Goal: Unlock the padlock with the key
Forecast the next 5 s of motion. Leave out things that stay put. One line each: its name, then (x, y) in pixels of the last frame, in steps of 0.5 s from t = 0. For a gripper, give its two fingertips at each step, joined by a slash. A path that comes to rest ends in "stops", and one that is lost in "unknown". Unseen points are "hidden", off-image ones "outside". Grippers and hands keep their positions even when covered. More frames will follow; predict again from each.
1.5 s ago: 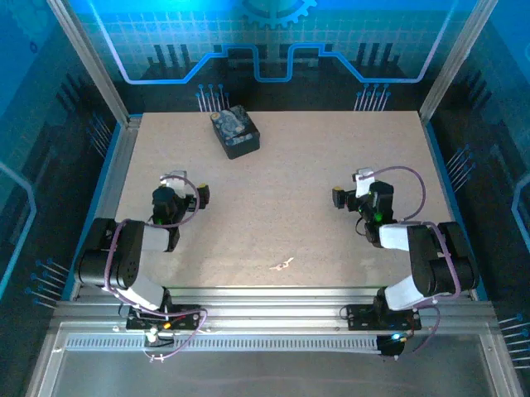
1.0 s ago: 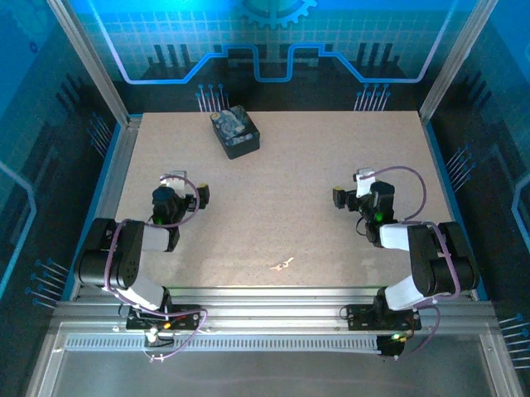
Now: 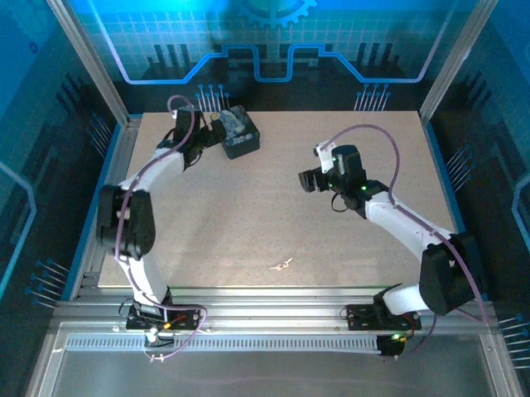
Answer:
blue painted tin box: (235, 131) (233, 143) (231, 154) (229, 158) (229, 158) (236, 158) (245, 158) (253, 159) (252, 159) (236, 164) (226, 167)
small black padlock: hidden hidden (253, 151) (253, 153) (253, 153) hidden hidden hidden hidden hidden (250, 170)
robot's left gripper: (192, 140)/(217, 129) (211, 152)/(231, 141) (215, 170)/(230, 164) (198, 190)/(218, 183) (193, 159)/(210, 147) (214, 161)/(231, 158) (238, 172)/(255, 176) (223, 167)/(243, 164) (213, 183)/(234, 178) (209, 184)/(230, 178) (194, 174)/(215, 167)
robot's right gripper: (305, 173)/(329, 163) (278, 203)/(300, 190) (278, 205)/(300, 192) (275, 206)/(297, 194) (276, 207)/(298, 196) (277, 210)/(299, 199) (283, 202)/(305, 194) (272, 161)/(293, 159) (264, 157)/(284, 157) (247, 175)/(263, 171) (239, 182)/(255, 178)

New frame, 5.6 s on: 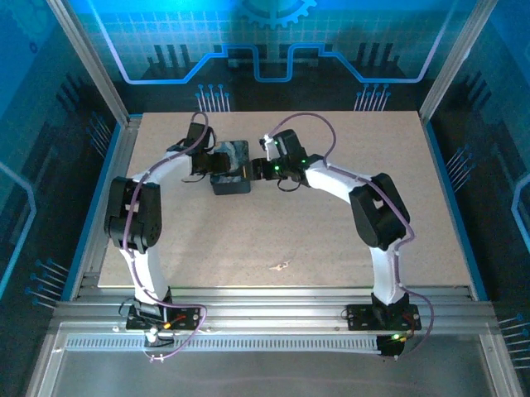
blue painted tin box: (230, 167) (245, 168) (247, 174) (250, 177) stops
robot's left gripper: (211, 167)/(225, 165) (226, 165)/(238, 165) (232, 165)/(249, 166) (221, 157)/(245, 158) (210, 198)/(235, 196) (211, 205)/(236, 203) (211, 204)/(236, 203) (211, 206)/(236, 205) (210, 205)/(235, 203) (209, 207)/(235, 205) (216, 210)/(242, 209)
robot's right gripper: (246, 172)/(259, 170) (254, 172)/(263, 174) (253, 186)/(263, 188) (256, 197)/(273, 194) (281, 258)/(296, 252) (277, 267)/(291, 265) (275, 265)/(288, 264) (275, 263)/(286, 263) (277, 263)/(284, 263) (280, 262)/(283, 262) (293, 253)/(295, 253)

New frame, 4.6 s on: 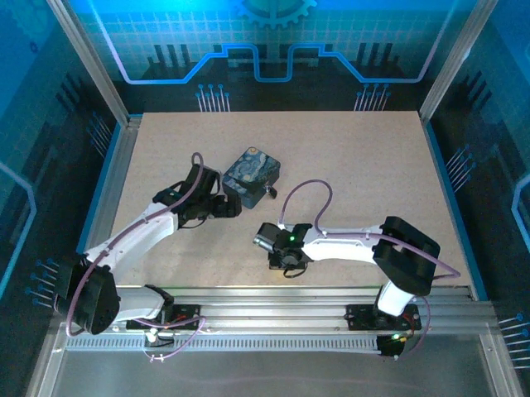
small silver keys on a ring: hidden hidden (301, 256) (301, 257) (300, 258) (299, 259) (300, 241) (299, 220) (294, 214) (287, 216) (287, 216)
robot's left gripper: (211, 207)/(236, 206) (217, 210)/(242, 210) (219, 206)/(244, 206) (222, 206)/(247, 206) (222, 206)/(247, 206) (222, 209)/(246, 209) (235, 212)/(257, 212) (265, 208)/(276, 207) (276, 203)/(282, 201) (279, 206)/(283, 204) (281, 207)/(282, 206)
robot's right gripper: (281, 261)/(283, 261) (296, 252)/(299, 252) (312, 248)/(319, 248) (301, 255)/(312, 256) (302, 256)/(309, 257) (300, 254)/(301, 254) (298, 237)/(298, 237) (300, 208)/(300, 208) (291, 212)/(291, 212) (284, 213)/(284, 213) (284, 213)/(284, 213)

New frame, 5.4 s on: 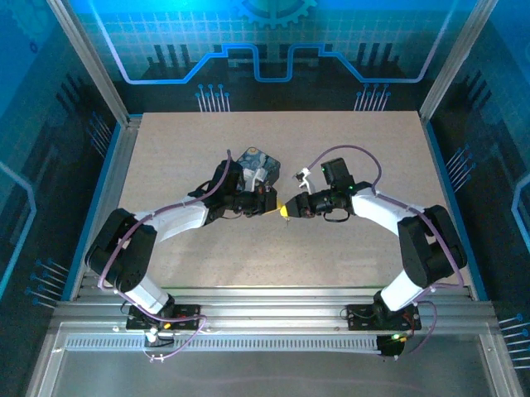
small silver keys on a ring: (285, 215) (284, 214) (284, 214) (283, 212) (284, 213) (287, 215) (283, 213) (280, 212) (277, 209) stops
robot's right gripper: (282, 213)/(284, 213) (285, 215)/(288, 215) (285, 214)/(287, 214) (282, 212)/(285, 212) (284, 214)/(284, 214) (289, 219)/(289, 219) (286, 219)/(286, 219) (286, 211)/(286, 211) (281, 210)/(281, 210) (280, 207)/(280, 207) (286, 211)/(298, 204)

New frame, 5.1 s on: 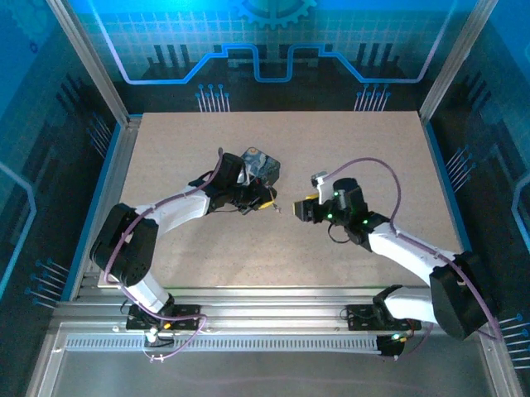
robot's left gripper: (273, 200)/(273, 200) (279, 189)/(279, 189) (281, 189)/(281, 189) (280, 190)/(280, 190) (271, 197)/(278, 191) (269, 196)/(277, 191) (272, 198)/(278, 196) (274, 198)/(279, 196) (276, 196)/(276, 196) (279, 194)/(279, 194) (280, 191)/(280, 191)
robot's right gripper: (294, 204)/(306, 200) (283, 199)/(290, 201) (282, 195)/(285, 197) (283, 197)/(283, 197) (288, 201)/(288, 201) (291, 206)/(291, 206) (285, 205)/(285, 205) (282, 202)/(282, 202) (280, 203)/(280, 203) (280, 199)/(282, 199) (280, 198)/(281, 198)

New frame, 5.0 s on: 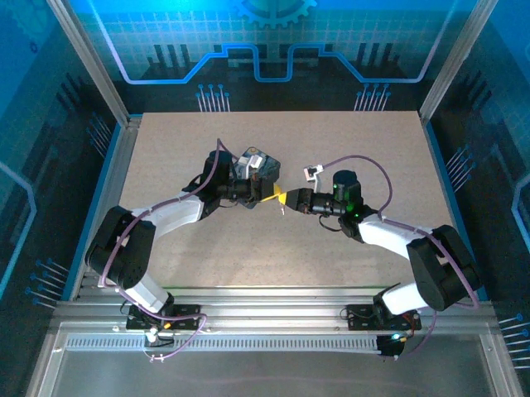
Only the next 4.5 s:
blue painted tin box: (251, 177) (251, 177) (251, 177) (251, 177) (251, 177) (251, 177) (251, 177) (251, 177) (250, 173) (249, 165)
small black padlock: hidden hidden hidden hidden hidden hidden (272, 192) hidden (267, 190) (259, 186)
small silver keys on a ring: (281, 202) (279, 199) (279, 198) (278, 198) (277, 197) (277, 196) (281, 198) (296, 201) (306, 206) (306, 210)
robot's left gripper: (280, 191)/(280, 191) (277, 190)/(277, 190) (276, 188)/(276, 188) (276, 188)/(276, 188) (276, 188)/(276, 188) (276, 188)/(276, 188) (270, 197)/(277, 192) (262, 209)/(278, 202) (253, 204)/(268, 194) (237, 183)/(251, 172)
robot's right gripper: (280, 198)/(281, 198) (279, 198)/(281, 198) (277, 200)/(279, 201) (276, 199)/(278, 199) (276, 198)/(277, 199) (277, 198)/(277, 198) (282, 202)/(282, 202) (299, 207)/(299, 207) (308, 212)/(308, 212) (307, 215)/(307, 215)

